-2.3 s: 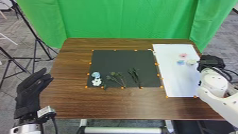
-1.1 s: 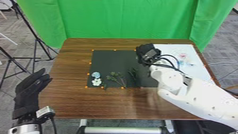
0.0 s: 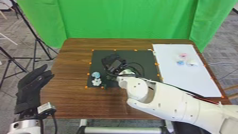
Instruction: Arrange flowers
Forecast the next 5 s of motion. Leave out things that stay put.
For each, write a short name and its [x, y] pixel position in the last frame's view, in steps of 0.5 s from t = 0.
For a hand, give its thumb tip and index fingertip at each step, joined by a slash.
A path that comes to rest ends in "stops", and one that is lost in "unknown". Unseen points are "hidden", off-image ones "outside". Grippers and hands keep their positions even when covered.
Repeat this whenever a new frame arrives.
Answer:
right hand: [106, 69]/[103, 66] [112, 70]/[109, 66] [107, 73]/[104, 70] [107, 73]/[104, 69] [107, 74]/[103, 70] [107, 75]/[102, 71] [107, 75]/[102, 71] [117, 66]/[113, 59] [140, 58]/[139, 49] [159, 59]/[160, 49] [170, 62]/[171, 53]

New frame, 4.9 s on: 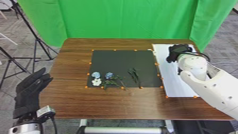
light blue flower head: hidden hidden hidden hidden hidden hidden hidden [141, 56] [125, 63] [116, 70] hidden
right hand: [168, 61]/[170, 53] [177, 64]/[177, 56] [179, 66]/[180, 58] [179, 67]/[179, 60] [180, 67]/[179, 61] [175, 65]/[173, 60] [158, 62]/[156, 57] [142, 59]/[139, 54] [126, 65]/[122, 60] [117, 71]/[113, 67] [117, 73]/[113, 68]

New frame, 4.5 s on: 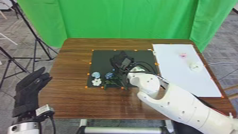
light blue flower head: [116, 70] hidden hidden hidden hidden [117, 75] stops
right hand: [117, 71]/[113, 67] [117, 73]/[113, 68] [116, 74]/[112, 69] [116, 75]/[112, 70] [117, 74]/[112, 67] [125, 67]/[122, 58] [150, 59]/[150, 49] [172, 56]/[174, 48] [187, 58]/[189, 51] [190, 66]/[191, 59] [193, 68]/[191, 63]

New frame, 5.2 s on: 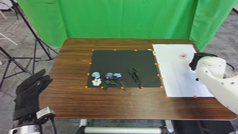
large white flower head: [195, 67] [193, 67] [184, 60] [171, 55] [148, 59] [130, 64] stops
right hand: [193, 69]/[191, 65] [193, 69]/[190, 65] [184, 62]/[181, 59] [171, 56]/[169, 53] [149, 60]/[147, 56] [132, 64]/[130, 60] [132, 65]/[129, 61] [131, 64]/[128, 59] [131, 64]/[128, 57] [140, 62]/[138, 55] [153, 59]/[152, 53]

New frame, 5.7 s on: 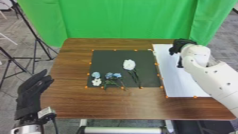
pink flower head: hidden [183, 56] hidden hidden hidden hidden hidden [149, 70] [147, 71] [144, 72] [143, 73]
right hand: [171, 54]/[172, 49] [176, 56]/[176, 51] [179, 58]/[178, 54] [181, 60]/[179, 57] [179, 62]/[177, 58] [172, 61]/[170, 58] [161, 66]/[158, 63] [151, 73]/[148, 70] [148, 74]/[146, 70] [146, 74]/[143, 71] [144, 74]/[142, 70]

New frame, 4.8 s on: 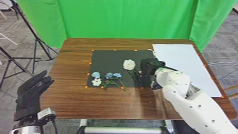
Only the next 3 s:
right hand: [144, 74]/[142, 71] [144, 74]/[141, 68] [163, 65]/[152, 56] [172, 66]/[174, 53] [180, 67]/[184, 55] [185, 70]/[190, 58] [190, 72]/[194, 60]

